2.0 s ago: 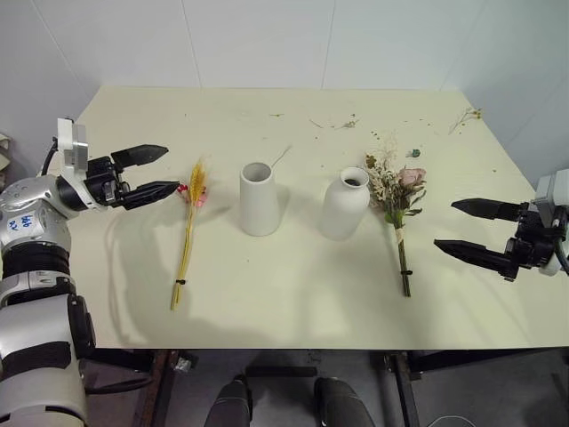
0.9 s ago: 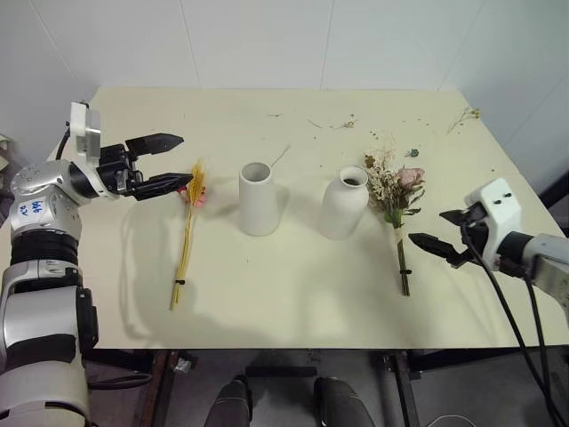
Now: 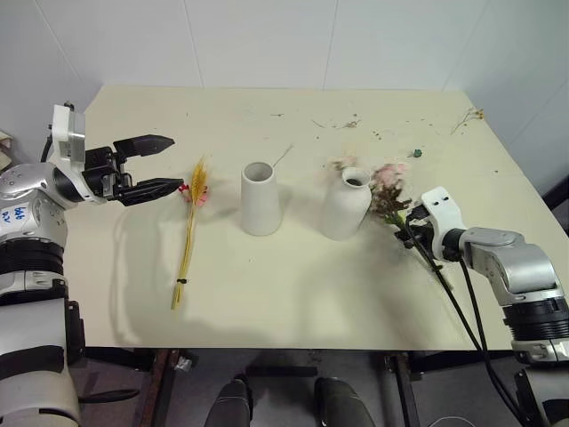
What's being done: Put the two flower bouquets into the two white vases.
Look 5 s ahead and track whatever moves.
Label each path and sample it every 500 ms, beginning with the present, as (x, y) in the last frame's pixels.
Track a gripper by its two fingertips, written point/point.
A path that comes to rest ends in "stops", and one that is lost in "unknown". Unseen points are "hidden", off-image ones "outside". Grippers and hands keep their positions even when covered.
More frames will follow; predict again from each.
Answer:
pink rose bouquet: (391, 210) (418, 138) (401, 13) (378, 25) (369, 61) (361, 88) (352, 114) stops
left gripper: (175, 141)/(184, 181) (174, 137)/(184, 177) (181, 136)/(189, 176) (186, 136)/(192, 177) (185, 134)/(191, 176) (182, 131)/(188, 173) (170, 119)/(175, 161) (163, 127)/(179, 162) (163, 172)/(192, 190) (176, 238)/(204, 244) (190, 245)/(197, 247)
right gripper: (399, 230)/(395, 234) (425, 166)/(421, 171) (390, 45)/(380, 49) (365, 58)/(356, 60) (358, 96)/(348, 97) (361, 117)/(344, 120) (385, 129)/(347, 148) (394, 166)/(375, 205) (393, 189)/(395, 237) stops

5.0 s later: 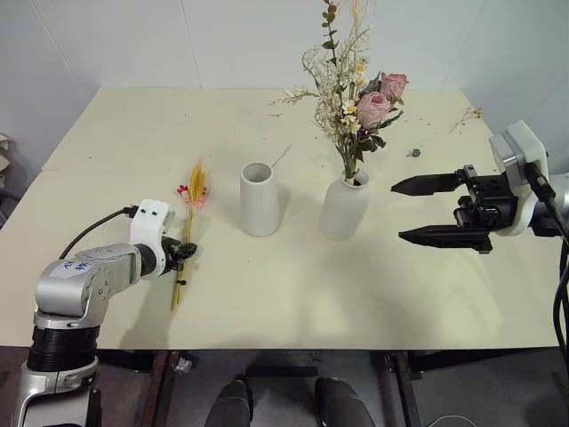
yellow wheat bouquet: (189, 230) (199, 209) (196, 129) (192, 49) (212, 50) (227, 49) (243, 47) (261, 63) (276, 83) (284, 109) (284, 110)
left gripper: (190, 245)/(197, 247) (192, 227)/(197, 229) (198, 153)/(204, 155) (204, 80)/(210, 81) (223, 81)/(228, 83) (238, 78)/(243, 79) (253, 75)/(259, 76) (267, 89)/(272, 91) (276, 103)/(283, 108) (276, 115)/(284, 125) (264, 100)/(276, 127)
right gripper: (390, 189)/(398, 234) (393, 188)/(400, 233) (397, 186)/(392, 230) (401, 184)/(384, 226) (400, 181)/(378, 227) (402, 180)/(375, 229) (405, 179)/(373, 230) (404, 185)/(372, 238) (407, 185)/(376, 238) (414, 180)/(383, 232) (420, 182)/(390, 237)

